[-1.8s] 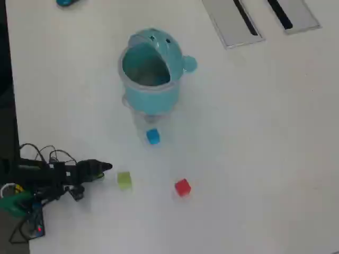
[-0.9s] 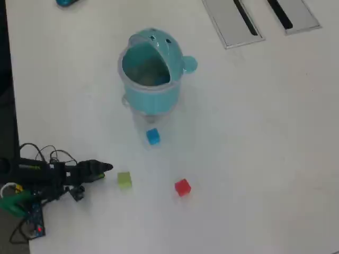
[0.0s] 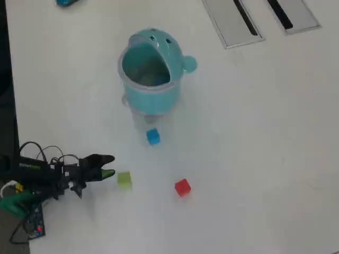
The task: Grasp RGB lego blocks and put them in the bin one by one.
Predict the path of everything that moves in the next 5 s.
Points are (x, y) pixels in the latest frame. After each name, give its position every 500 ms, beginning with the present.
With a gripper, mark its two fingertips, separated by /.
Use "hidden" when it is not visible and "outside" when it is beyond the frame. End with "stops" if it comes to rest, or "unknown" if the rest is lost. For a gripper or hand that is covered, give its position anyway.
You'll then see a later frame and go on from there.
green block: (124, 180) (124, 180) (124, 180) (129, 181) hidden hidden (133, 182) stops
gripper: (116, 159)/(115, 168) (120, 151)/(122, 163) (134, 144)/(136, 159) (158, 158)/(159, 173) (167, 172)/(166, 186) (162, 161)/(161, 177) (166, 157)/(166, 172) (165, 149)/(166, 164) (167, 149)/(168, 163) (163, 162)/(170, 168) (172, 161)/(176, 173)

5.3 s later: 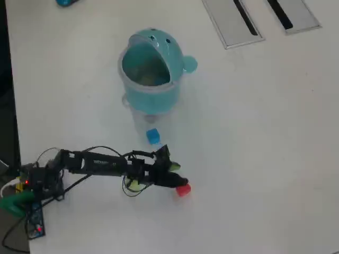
red block: (183, 187) (183, 187) (183, 187) (182, 187) (182, 187) (182, 187) (183, 187) (172, 174) (152, 148) (135, 113) (135, 86)
gripper: (183, 168)/(188, 178) (180, 179)/(185, 188) (179, 180)/(184, 189) (175, 182)/(181, 190) (180, 182)/(185, 191) (182, 181)/(186, 191) (184, 185)/(187, 191) (175, 174)/(178, 181) (157, 145)/(159, 151) (135, 109)/(139, 113) (136, 78)/(141, 81)

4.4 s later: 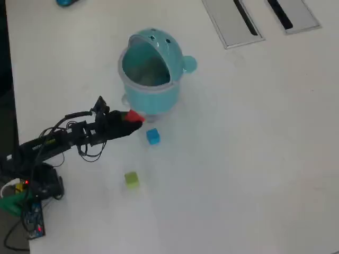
red block: (135, 118) (135, 91) (135, 65) (151, 76) (153, 79) stops
gripper: (138, 113)/(142, 118) (136, 83)/(141, 86) (136, 61)/(142, 63) (130, 57)/(141, 61) (125, 77)/(136, 82) (116, 94)/(126, 100) (132, 111)/(137, 117) (132, 134)/(137, 142) (124, 150)/(128, 160) (117, 153)/(122, 163) (109, 159)/(115, 169)

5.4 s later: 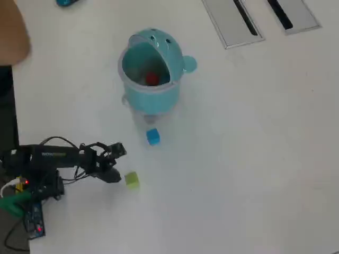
green block: (132, 180) (132, 180) (132, 180) (134, 181) (144, 173) (152, 156) (151, 128) (136, 94) (128, 67) (130, 58) hidden
gripper: (114, 165)/(120, 175) (124, 168)/(129, 179) (127, 170)/(132, 181) (131, 177)/(134, 185) (135, 175)/(137, 182) (150, 153)/(153, 159) (150, 124)/(154, 129) (134, 91)/(139, 95) (129, 65)/(134, 67) (128, 56)/(134, 58) (136, 54)/(142, 57)

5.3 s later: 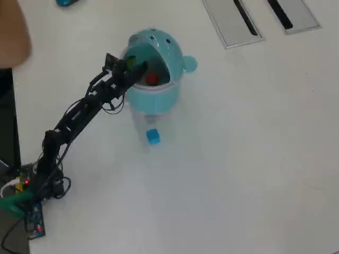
blue block: (153, 137) (153, 137) (153, 137) (153, 137) (153, 137) (153, 137) (153, 137) (153, 137) (153, 136) (154, 134) (152, 117)
gripper: (137, 55)/(144, 59) (144, 66)/(151, 71) (134, 96)/(141, 102) (131, 108)/(138, 114) (132, 118)/(139, 124) (140, 122)/(146, 128) (146, 124)/(153, 130) (151, 128)/(157, 134) (152, 131)/(158, 138) (156, 130)/(160, 135) (158, 109)/(163, 114)

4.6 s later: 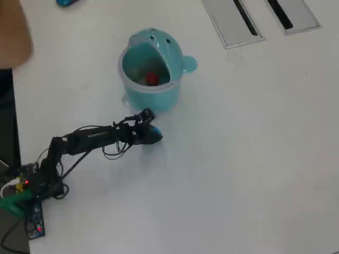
blue block: (155, 133) (151, 113) (144, 89) (137, 68) (143, 73) (148, 83) (149, 87) stops
gripper: (156, 127)/(160, 132) (159, 103)/(163, 109) (140, 77)/(145, 82) (124, 55)/(130, 58) (139, 55)/(145, 58) (141, 57)/(150, 63) (132, 69)/(140, 77) (120, 100)/(127, 110) (112, 122)/(119, 131) (109, 142)/(114, 153) (103, 152)/(108, 162)

